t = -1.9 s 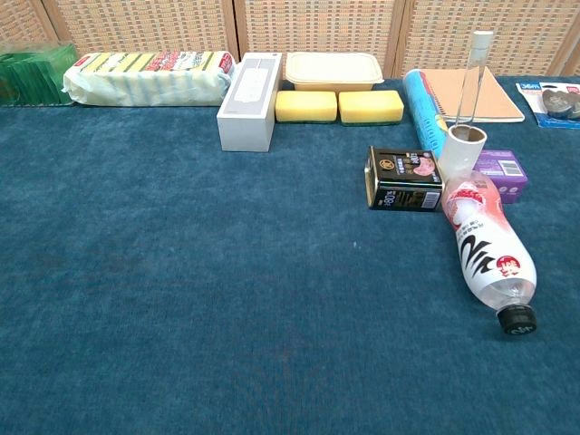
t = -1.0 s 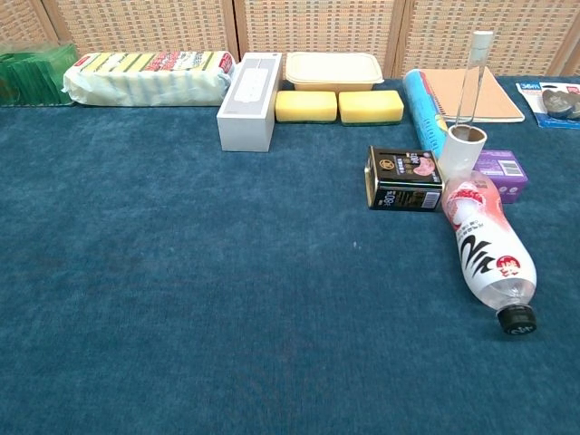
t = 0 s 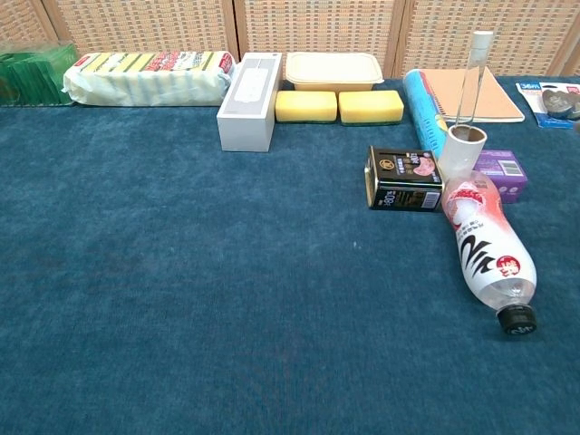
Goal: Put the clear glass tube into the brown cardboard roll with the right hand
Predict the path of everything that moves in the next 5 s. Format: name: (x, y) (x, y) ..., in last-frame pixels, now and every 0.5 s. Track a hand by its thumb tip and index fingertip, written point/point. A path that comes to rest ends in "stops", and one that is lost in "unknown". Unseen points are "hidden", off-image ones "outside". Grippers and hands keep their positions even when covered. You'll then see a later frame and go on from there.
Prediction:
right robot hand: outside (526, 123)/(548, 52) (482, 126)/(505, 69) (462, 125)/(483, 75) (450, 127)/(471, 85) (445, 127)/(463, 94) (448, 127)/(460, 95) (455, 121)/(466, 93) (457, 119)/(469, 93) (454, 117)/(466, 92) (451, 115)/(464, 90)

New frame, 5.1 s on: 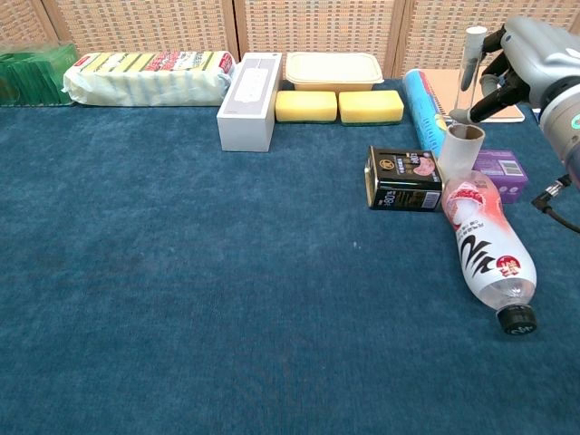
clear glass tube: (465, 99) (466, 81) (469, 63) (473, 38) (483, 14) (483, 7) (514, 20) (569, 42) (573, 47) (569, 52) (563, 81)
right robot hand: (450, 114)/(463, 90) (451, 92)/(466, 67) (454, 75)/(469, 49) (458, 44)/(474, 16) (460, 25)/(478, 3) (463, 13)/(480, 0) (494, 18)/(509, 0) (555, 19)/(569, 0) outside outside (544, 79)/(566, 39)

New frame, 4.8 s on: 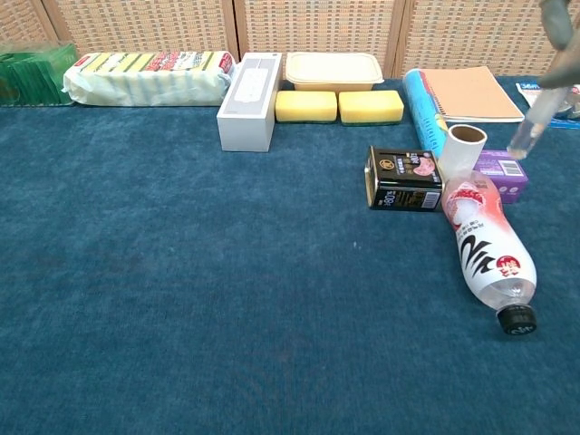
clear glass tube: (561, 79) (566, 85) (565, 76) (513, 80) (490, 71) (503, 51) (517, 50) (526, 50) (484, 58) (456, 36) (461, 19)
right robot hand: (540, 82)/(561, 45) (549, 73)/(575, 30) (537, 85)/(565, 43) (481, 93)/(507, 54) (450, 74)/(480, 42) (458, 51)/(489, 26) (471, 56)/(500, 31) (480, 46)/(511, 20) (444, 38)/(470, 13) (420, 18)/(444, 5) (429, 3)/(452, 0)

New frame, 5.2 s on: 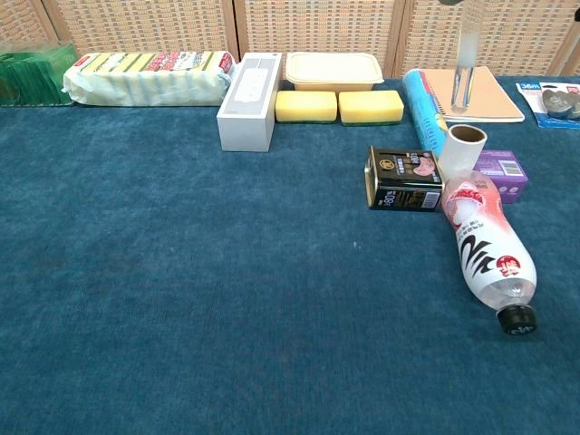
clear glass tube: (471, 16) (488, 25) (482, 39) (474, 52) (467, 60) (472, 70) (479, 86) (480, 96) (478, 102) (475, 105) (474, 107)
right robot hand: (440, 0)/(462, 0) (456, 14)/(474, 0) (451, 33)/(470, 10) (442, 50)/(460, 30) (436, 61)/(453, 43) (442, 71)/(459, 54) (452, 84)/(469, 68) (454, 96)/(472, 81) (451, 104)/(469, 90) (448, 110)/(464, 96) (448, 113)/(453, 101)

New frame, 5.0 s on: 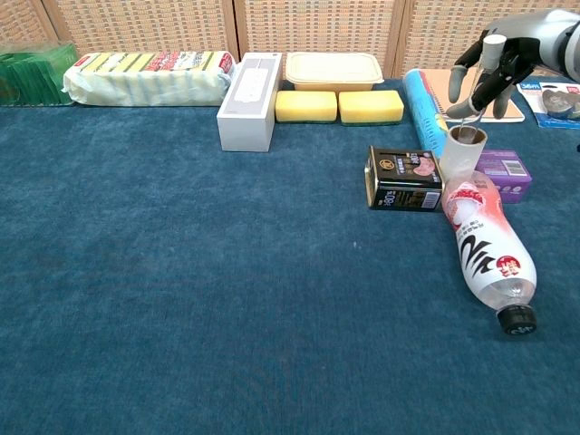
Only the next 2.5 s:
clear glass tube: (474, 107) (461, 110) (454, 111) stops
right robot hand: (448, 113)/(453, 101) (446, 111)/(445, 92) (456, 88)/(453, 53) (524, 37)/(540, 9) (568, 27)/(578, 0) outside

